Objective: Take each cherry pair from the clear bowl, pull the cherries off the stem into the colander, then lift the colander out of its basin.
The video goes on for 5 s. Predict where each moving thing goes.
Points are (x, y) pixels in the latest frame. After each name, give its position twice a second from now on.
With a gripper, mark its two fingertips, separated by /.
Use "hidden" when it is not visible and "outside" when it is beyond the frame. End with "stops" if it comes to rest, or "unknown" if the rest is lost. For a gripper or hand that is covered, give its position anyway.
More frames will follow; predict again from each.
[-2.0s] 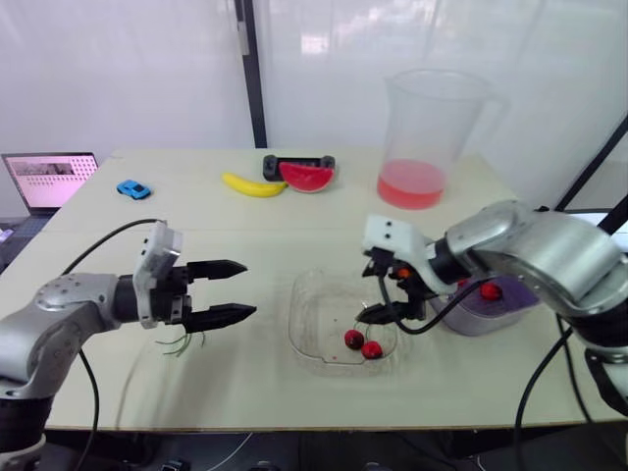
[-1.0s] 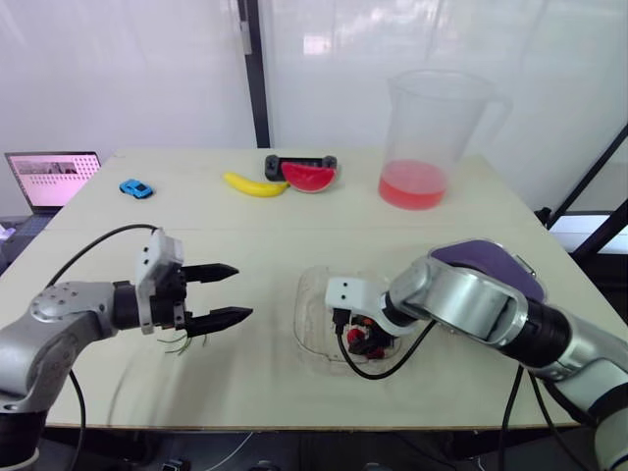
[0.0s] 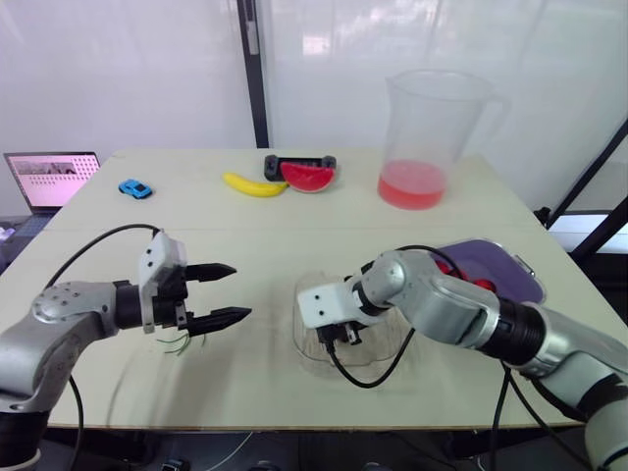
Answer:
red cherry: hidden (321, 326) (320, 327) (319, 331) (304, 261) (314, 258) (315, 258) (315, 255) (319, 252) (323, 264) (328, 272)
red cherry: hidden (341, 330) (339, 328) (337, 326) (332, 254) (338, 252) (339, 244) (337, 240) (339, 237) (347, 252) (354, 260)
green forked cherry stem: hidden (325, 309) (323, 311) (316, 313) (307, 237) (316, 235) (313, 238) (312, 235) (312, 235) (317, 246) (321, 253)
left gripper: (237, 271)/(251, 310) (246, 267)/(259, 309) (246, 272)/(259, 314) (246, 271)/(258, 313) (252, 209)/(269, 237) (279, 190)/(295, 212) (312, 214)/(325, 234) (323, 222)/(328, 232) (324, 222)/(323, 225) (329, 233)/(328, 237) (334, 240)/(333, 244)
right gripper: (339, 326)/(350, 342) (339, 308)/(336, 325) (332, 310)/(336, 339) (334, 315)/(335, 336) (333, 243)/(326, 266) (339, 243)/(332, 263) (337, 233)/(336, 255) (342, 228)/(337, 259) (362, 225)/(346, 275) (365, 229)/(351, 273) (348, 240)/(337, 274)

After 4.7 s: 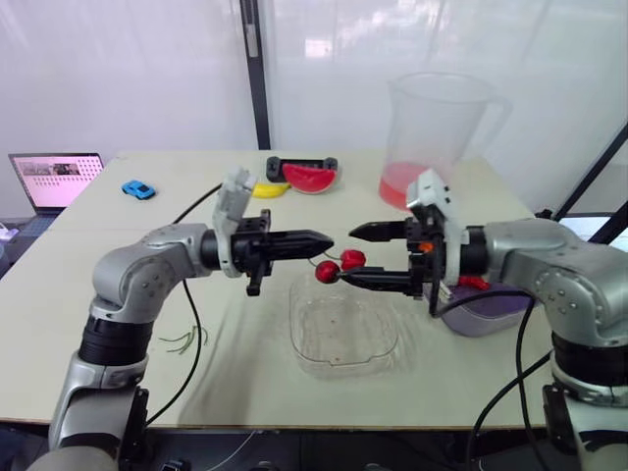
red cherry: (328, 272) (328, 272) (329, 272) (329, 270) (322, 263) (325, 254) (331, 245) (333, 242) (331, 244) (331, 246) (357, 248)
red cherry: (352, 260) (354, 260) (361, 264) (413, 262) (464, 275) (477, 284) (481, 292) stops
green forked cherry stem: (321, 253) (321, 253) (323, 253) (325, 251) (319, 246) (321, 237) (327, 228) stops
left gripper: (334, 240)/(333, 244) (335, 240)/(334, 244) (335, 240)/(334, 244) (335, 238)/(334, 242) (328, 233)/(327, 236) (330, 223)/(329, 227) (335, 213)/(334, 217) stops
right gripper: (348, 234)/(337, 275) (347, 244)/(337, 273) (350, 256)/(342, 276) (403, 256)/(395, 272) (460, 267)/(450, 282) (417, 255)/(408, 280) (350, 236)/(342, 273) (321, 230)/(314, 267) (318, 233)/(312, 260) (316, 236)/(312, 254) (345, 239)/(340, 254)

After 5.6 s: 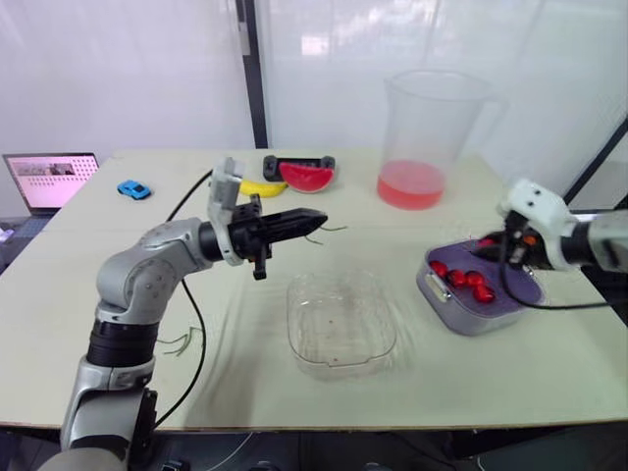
red cherry: (489, 246) (477, 281) (472, 302) (476, 305) (480, 306) (480, 306) (480, 306) (480, 306) hidden hidden hidden
green forked cherry stem: (320, 231) (313, 236) (278, 262) (211, 313) (174, 336) (164, 332) stops
left gripper: (328, 216)/(327, 219) (321, 222)/(320, 226) (286, 249)/(285, 253) (218, 305)/(218, 309) (177, 314)/(188, 322) (191, 269)/(207, 292) (257, 252)/(258, 294) (290, 256)/(285, 302) (283, 255)/(283, 299) (276, 253)/(282, 295) (271, 251)/(281, 293)
right gripper: (482, 238)/(472, 253) (480, 238)/(466, 264) (448, 226)/(441, 261) (393, 214)/(399, 253) (380, 228)/(385, 267) (394, 235)/(394, 273) (465, 268)/(449, 302) (523, 309)/(498, 339) (490, 297)/(471, 322) (457, 286)/(443, 305) (438, 280)/(430, 294)

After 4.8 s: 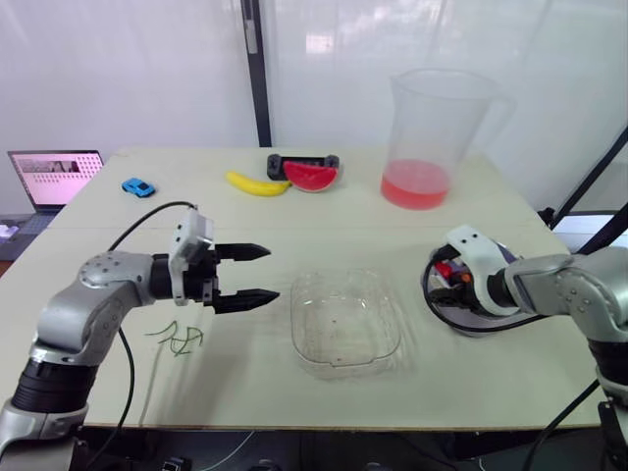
green forked cherry stem: (164, 332) (164, 332) (164, 332) (164, 332) (164, 332) (164, 332) (164, 332) (164, 332) (151, 339) stops
purple colander: (482, 285) (479, 280) (481, 272) (484, 263) (490, 253) (493, 247) (493, 246) (496, 242) (446, 201) (416, 215) (385, 228)
left gripper: (272, 252)/(281, 293) (273, 248)/(283, 290) (277, 247)/(285, 289) (280, 248)/(287, 290) (282, 247)/(289, 289) (281, 245)/(289, 286) (280, 245)/(289, 284) (280, 246)/(289, 286) (259, 257)/(273, 292) (246, 252)/(264, 285) (233, 247)/(255, 278)
right gripper: (437, 280)/(427, 295) (440, 277)/(432, 289) (445, 272)/(437, 282) (451, 266)/(443, 275) (458, 259)/(451, 268) (463, 253)/(456, 260) (463, 246)/(458, 253) (466, 235)/(461, 241) (434, 222)/(426, 231) (407, 216)/(400, 234) (380, 210)/(374, 237)

